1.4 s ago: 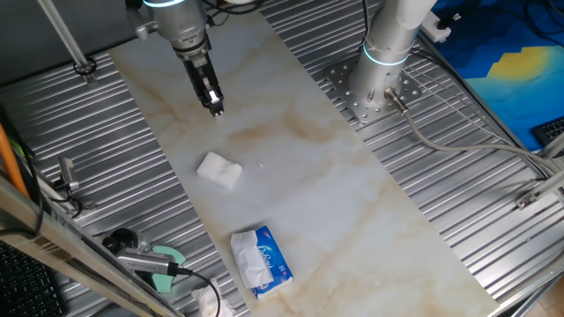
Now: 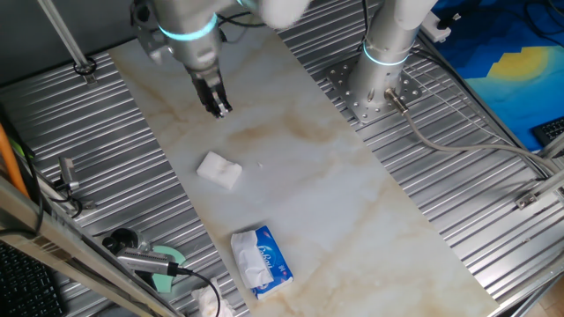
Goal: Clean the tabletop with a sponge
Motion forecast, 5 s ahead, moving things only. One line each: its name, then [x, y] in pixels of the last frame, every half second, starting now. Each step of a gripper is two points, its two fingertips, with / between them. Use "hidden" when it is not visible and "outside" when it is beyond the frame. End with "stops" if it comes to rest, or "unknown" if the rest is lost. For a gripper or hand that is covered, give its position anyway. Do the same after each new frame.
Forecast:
gripper: [219, 116]/[219, 116] [218, 117]/[218, 117] [218, 117]/[218, 117] [219, 119]/[219, 119] [219, 121]/[219, 121] [219, 121]/[219, 121] [219, 121]/[219, 121] [218, 121]/[218, 121] [218, 124]/[218, 124] [221, 131]/[217, 127] [223, 138]/[218, 135]

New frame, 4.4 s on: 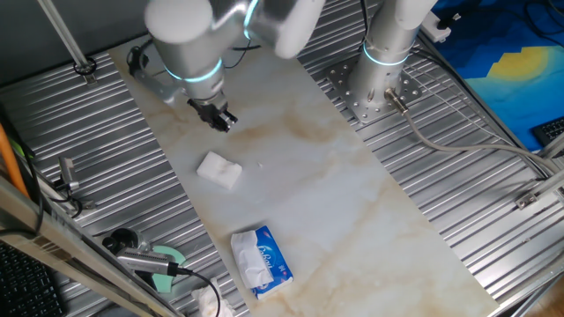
gripper: [218, 127]/[218, 127] [223, 135]/[218, 131] [226, 142]/[216, 136] [228, 146]/[216, 141] [227, 148]/[216, 142] [224, 153]/[212, 147] [223, 162]/[213, 155] [222, 167]/[212, 160] [226, 170]/[215, 163] stops

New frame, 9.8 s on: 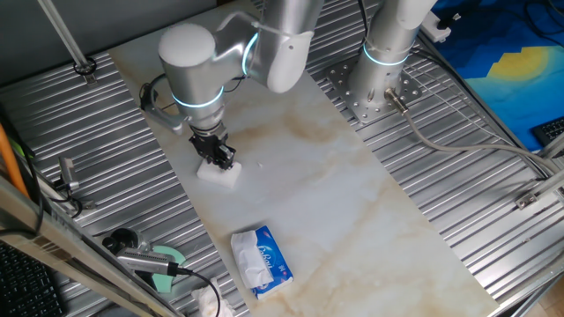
white sponge: [219, 171] [219, 171] [219, 171] [219, 171] [219, 171] [219, 171] [218, 171] [218, 172] [223, 173] [227, 173] [231, 175]
gripper: [223, 169]/[212, 162] [224, 169]/[212, 162] [219, 165]/[207, 159] [212, 166]/[200, 160] [212, 168]/[200, 161] [213, 169]/[202, 163] [210, 168]/[205, 165] [208, 167]/[208, 167] [213, 169]/[213, 169] [219, 165]/[219, 165] [222, 167]/[222, 167]

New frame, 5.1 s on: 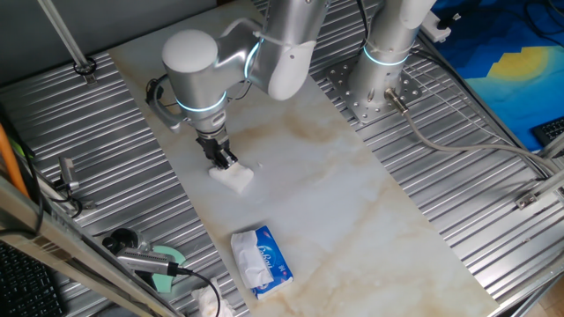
white sponge: [232, 175] [232, 175] [232, 174] [232, 174] [235, 176] [240, 180] [247, 185] [256, 186] [258, 185] stops
gripper: [222, 167]/[222, 167] [221, 166]/[221, 166] [221, 166]/[221, 166] [221, 167]/[221, 167] [221, 167]/[221, 167] [229, 171]/[229, 171] [236, 178]/[236, 178] [246, 176]/[246, 176] [250, 174]/[250, 174] stops

